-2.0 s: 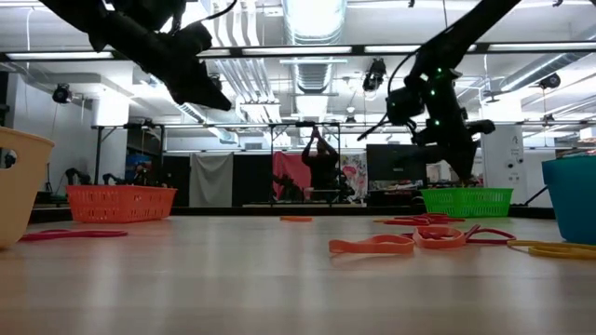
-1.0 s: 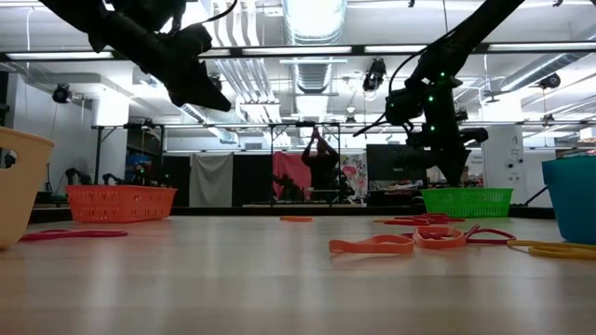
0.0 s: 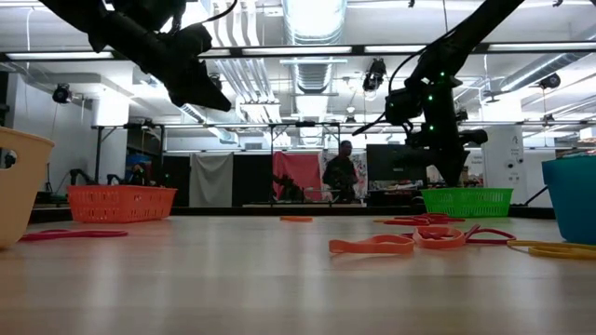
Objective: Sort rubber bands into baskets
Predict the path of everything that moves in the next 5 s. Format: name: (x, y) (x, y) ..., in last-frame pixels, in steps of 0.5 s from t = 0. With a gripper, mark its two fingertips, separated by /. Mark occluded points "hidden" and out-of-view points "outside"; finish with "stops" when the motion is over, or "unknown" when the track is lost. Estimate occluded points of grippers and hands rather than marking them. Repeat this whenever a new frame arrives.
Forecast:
thin red rubber band: (415, 218) (415, 218) (415, 218) (415, 218) (412, 215) (397, 201) (382, 186) (354, 158) (304, 109) (259, 78) (248, 98)
robot's left gripper: (228, 108)/(229, 107) (228, 108)/(229, 107) (228, 108)/(229, 107) (230, 105)/(231, 104) (232, 102)/(233, 101) (232, 102)/(233, 101) (236, 92)/(236, 90) (242, 69)/(241, 66) (245, 75)/(239, 58) (261, 88)/(256, 68) (259, 79)/(259, 76)
robot's right gripper: (454, 186)/(454, 185) (450, 186)/(455, 183) (444, 183)/(455, 178) (406, 175)/(414, 174) (401, 202)/(410, 199) (410, 227)/(416, 224) (400, 202)/(400, 202) (345, 119)/(345, 119) (286, 65)/(286, 65) (244, 57)/(244, 57) (246, 58)/(246, 58)

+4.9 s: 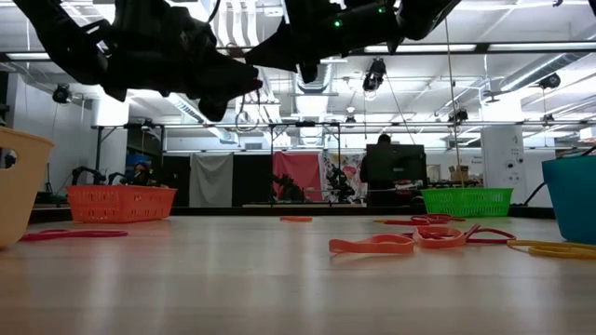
thin red rubber band: (247, 100) (254, 86) (238, 108) (160, 139) (111, 165) hidden hidden hidden hidden hidden hidden
robot's left gripper: (260, 83)/(257, 75) (261, 67)/(261, 67) (239, 101)/(239, 101) (154, 128)/(154, 128) (123, 155)/(123, 155) (114, 170)/(114, 170) (115, 166)/(119, 170) (204, 107)/(205, 105) (206, 78)/(199, 72) (210, 82)/(205, 77) (212, 90)/(209, 84)
robot's right gripper: (246, 58)/(246, 58) (249, 62)/(249, 63) (260, 84)/(267, 92) (267, 94)/(275, 102) (269, 99)/(276, 106) (271, 102)/(278, 110) (274, 109)/(281, 116) (291, 158)/(302, 161) (286, 203)/(298, 203) (292, 223)/(303, 221) (295, 224)/(295, 223)

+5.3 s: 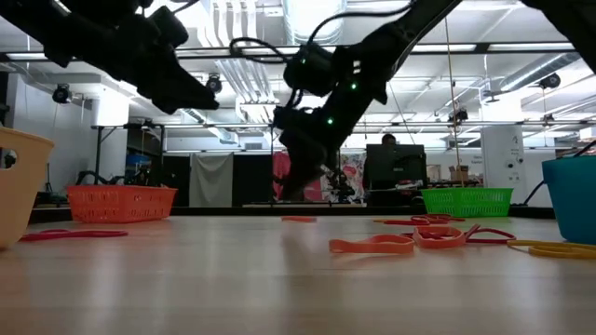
wide orange rubber band: (299, 219) (299, 219) (299, 219) (299, 219) (295, 214) (280, 195) (271, 185) (248, 166) (206, 129) hidden hidden
robot's left gripper: (216, 105)/(213, 99) (234, 113)/(230, 106) (233, 107)/(228, 101) (233, 107)/(228, 101) (233, 106)/(229, 100) (242, 123)/(237, 118) (256, 162)/(251, 164) (254, 180)/(252, 181) (228, 157)/(228, 157) (51, 29)/(51, 29) outside
robot's right gripper: (284, 198)/(284, 198) (282, 183)/(282, 183) (286, 216)/(290, 214) (289, 226)/(294, 225) (289, 218)/(289, 218) (271, 182)/(271, 182) (261, 172)/(261, 172) (259, 162)/(259, 162) (256, 148)/(258, 154) (270, 130)/(270, 138) (278, 144)/(278, 150)

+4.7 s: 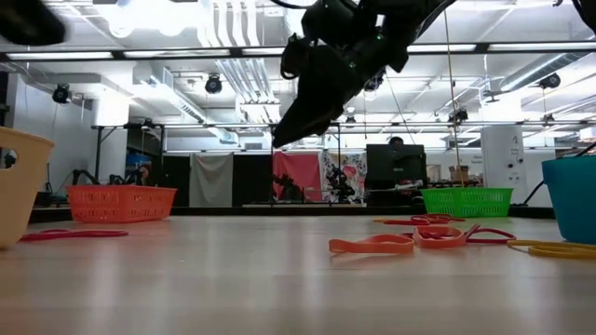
long red rubber band: (71, 234) (71, 234) (71, 234) (71, 234) (71, 234) (71, 234) (71, 234) (85, 232) (157, 217) (205, 189) (216, 156)
robot's left gripper: outside outside outside (104, 46)/(93, 42) (157, 71)/(156, 72) (152, 68)/(151, 69) (150, 73)/(149, 74) (150, 74)/(149, 75) (148, 77)/(147, 77) (161, 75)/(160, 73) (188, 92)/(187, 89)
robot's right gripper: (274, 137)/(274, 144) (278, 144)/(278, 150) (279, 145)/(278, 150) (278, 148)/(276, 151) (204, 157)/(205, 159) (122, 170)/(130, 175) (89, 226)/(97, 223) (126, 251)/(128, 249) (209, 218)/(209, 218) (231, 145)/(231, 145) (214, 101)/(214, 101)

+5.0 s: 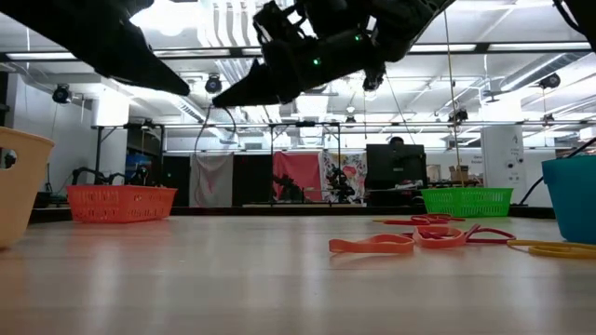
long red rubber band: (216, 156) (198, 134) (189, 126) (158, 140) (127, 154) (119, 168) hidden hidden hidden hidden hidden
robot's left gripper: (188, 92)/(187, 89) (209, 103)/(209, 103) (206, 81)/(206, 81) (180, 89)/(180, 89) (143, 127)/(143, 127) (142, 144)/(143, 145) (154, 137)/(159, 141) (207, 71)/(198, 65) (221, 55)/(213, 50) (229, 58)/(222, 53) (240, 56)/(235, 54)
robot's right gripper: (214, 101)/(214, 101) (202, 70)/(202, 70) (206, 74)/(206, 74) (224, 101)/(229, 105) (233, 116)/(239, 121) (238, 126)/(244, 131) (278, 150)/(282, 156) (400, 168)/(406, 166) (387, 189)/(396, 189) (395, 210)/(403, 208) (398, 225)/(406, 223)

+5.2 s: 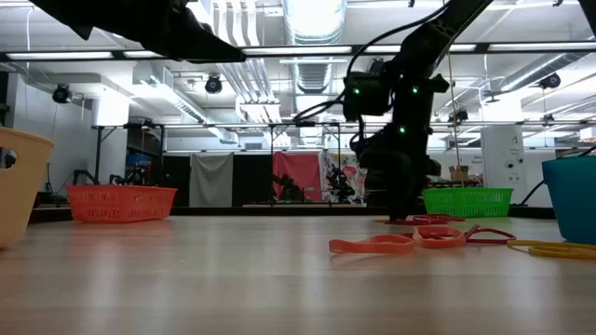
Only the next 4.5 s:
robot's right gripper: (394, 220)/(400, 218) (374, 205)/(385, 204) (381, 222)/(394, 221) (381, 224)/(387, 224) (376, 207)/(376, 207) (363, 130)/(363, 130) (375, 197)/(375, 197) (371, 217)/(375, 216) (371, 236)/(376, 234) (363, 218)/(363, 218)

